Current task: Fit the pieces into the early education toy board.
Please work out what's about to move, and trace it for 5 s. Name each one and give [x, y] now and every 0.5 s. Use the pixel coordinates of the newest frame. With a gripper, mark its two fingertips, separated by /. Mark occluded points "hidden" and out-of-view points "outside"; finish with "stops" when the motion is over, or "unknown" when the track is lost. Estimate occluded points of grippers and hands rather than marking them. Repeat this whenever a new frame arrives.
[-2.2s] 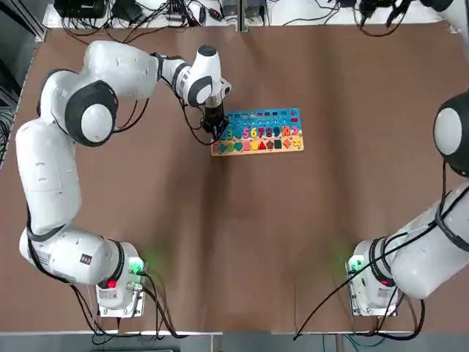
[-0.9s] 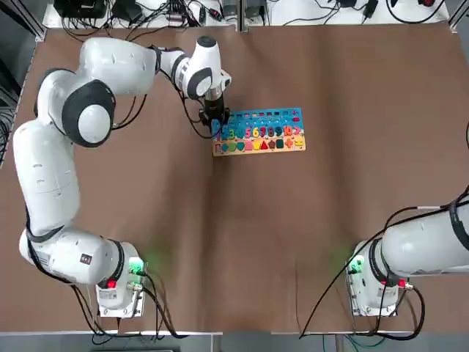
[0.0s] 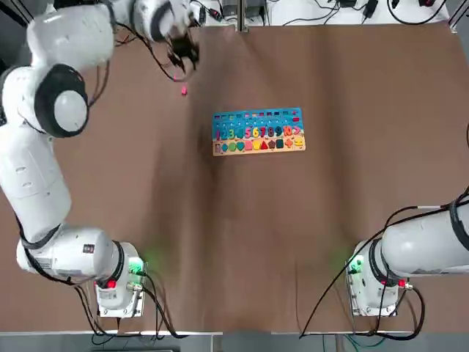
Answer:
pink rectangular piece: [184, 91] [184, 91] [184, 91] [184, 91] [183, 90] [183, 91] [183, 91] [183, 88] [184, 84] [206, 105] [222, 138]
left gripper: [183, 72]/[194, 69] [181, 79]/[192, 77] [180, 86]/[189, 84] [178, 92]/[188, 90] [179, 92]/[188, 90] [180, 92]/[188, 91] [180, 93]/[187, 92] [181, 91]/[187, 89] [181, 87]/[188, 85] [203, 108]/[209, 106] [219, 139]/[226, 139]

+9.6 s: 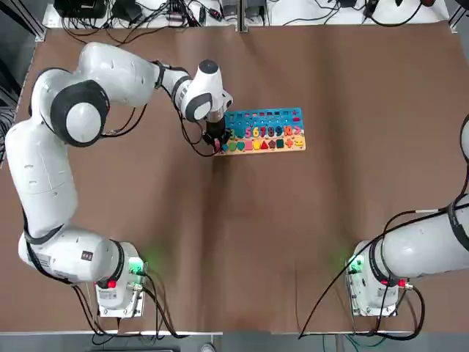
left gripper: [214, 147]/[221, 146] [214, 147]/[221, 146] [215, 145]/[221, 144] [214, 145]/[221, 144] [214, 145]/[221, 144] [213, 144]/[223, 143] [213, 137]/[223, 136] [213, 133]/[223, 131] outside outside outside

